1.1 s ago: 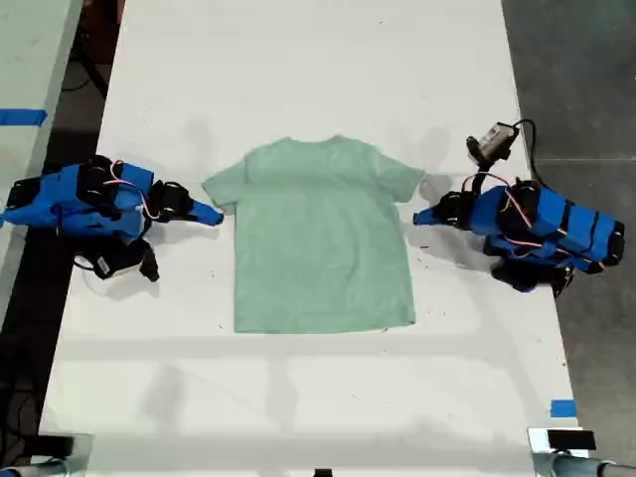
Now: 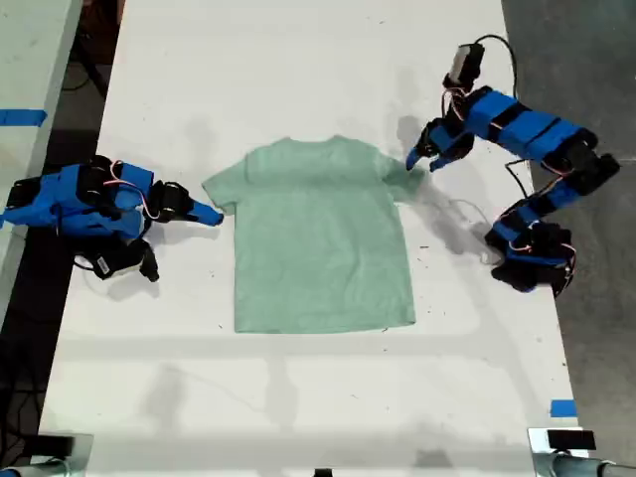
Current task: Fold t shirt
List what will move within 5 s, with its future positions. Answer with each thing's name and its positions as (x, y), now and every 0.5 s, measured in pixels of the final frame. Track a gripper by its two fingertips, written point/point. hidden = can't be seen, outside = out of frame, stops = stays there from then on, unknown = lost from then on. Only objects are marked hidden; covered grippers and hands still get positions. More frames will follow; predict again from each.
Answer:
robot's right gripper: (426, 160)/(441, 164) (418, 169)/(420, 169) (376, 149)/(378, 150) (328, 192)/(343, 190) (380, 161)/(383, 161) (424, 233)/(425, 233) stops

